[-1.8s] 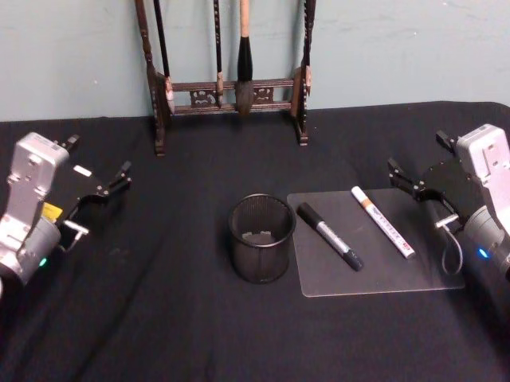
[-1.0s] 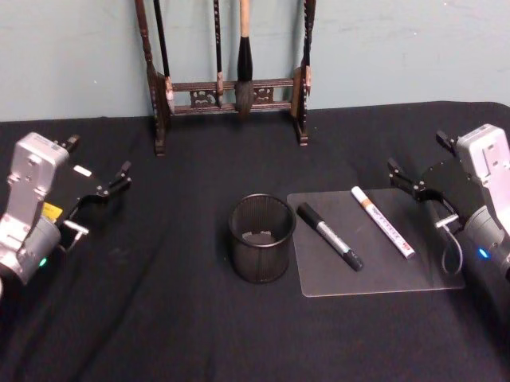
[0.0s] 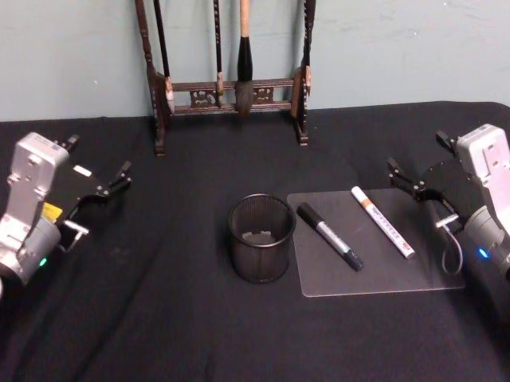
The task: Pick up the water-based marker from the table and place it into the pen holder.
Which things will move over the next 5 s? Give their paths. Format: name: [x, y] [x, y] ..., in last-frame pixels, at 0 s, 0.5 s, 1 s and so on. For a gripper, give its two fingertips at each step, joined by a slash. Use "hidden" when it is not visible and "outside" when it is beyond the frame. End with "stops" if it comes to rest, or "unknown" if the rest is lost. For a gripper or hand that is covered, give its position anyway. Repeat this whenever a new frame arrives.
robot's right gripper: [394, 166]/[441, 140] [393, 169]/[439, 143] [374, 182]/[416, 158] [353, 200]/[390, 176] [348, 211]/[384, 187] [351, 220]/[386, 197] [352, 222]/[387, 199] [352, 222]/[386, 199] [355, 219]/[382, 201] [364, 213]/[374, 206] [366, 212]/[373, 208]

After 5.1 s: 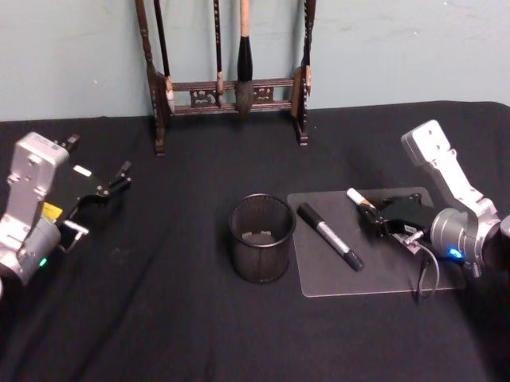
white paint marker: [383, 221] [353, 186] [322, 151] [272, 157] [251, 171] [247, 179] [245, 184] [245, 195] [252, 220] stops
robot's right gripper: [366, 211]/[373, 206] [357, 161]/[365, 156] [313, 129]/[320, 123] [254, 145]/[261, 139] [236, 159]/[243, 153] [232, 166]/[239, 161] [230, 171]/[236, 166] [229, 177]/[235, 171] [221, 180]/[240, 165] [218, 182]/[253, 155] [264, 146]/[304, 120]

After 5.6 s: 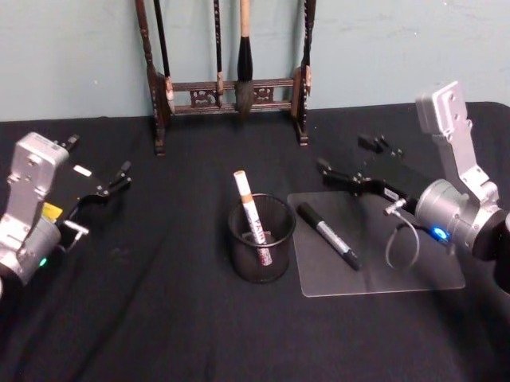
black marker: [330, 236] [330, 236] [330, 236] [330, 236] [330, 236] [330, 236] [330, 236] [330, 236] [331, 231] [330, 213] [317, 167]
robot's right gripper: [322, 170]/[362, 145] [321, 211]/[357, 184] [312, 227]/[344, 200] [304, 233]/[335, 205] [303, 237]/[333, 208] [303, 240]/[333, 211] [303, 240]/[332, 212] [309, 233]/[326, 217] [315, 229]/[322, 222] [313, 205]/[321, 198] [301, 157]/[311, 149]

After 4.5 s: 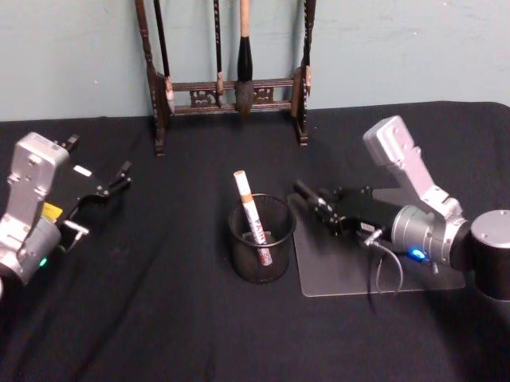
black marker: [330, 213] [317, 167] [274, 154] [256, 170] [247, 184] [247, 192] [248, 208] [248, 228] stops
robot's right gripper: [313, 205]/[321, 198] [301, 157]/[311, 149] [259, 143]/[268, 136] [237, 160]/[246, 153] [232, 171]/[241, 164] [232, 182]/[241, 174] [232, 182]/[242, 174] [223, 188]/[249, 167] [232, 174]/[270, 145] [306, 140]/[350, 117] [343, 172]/[386, 152]

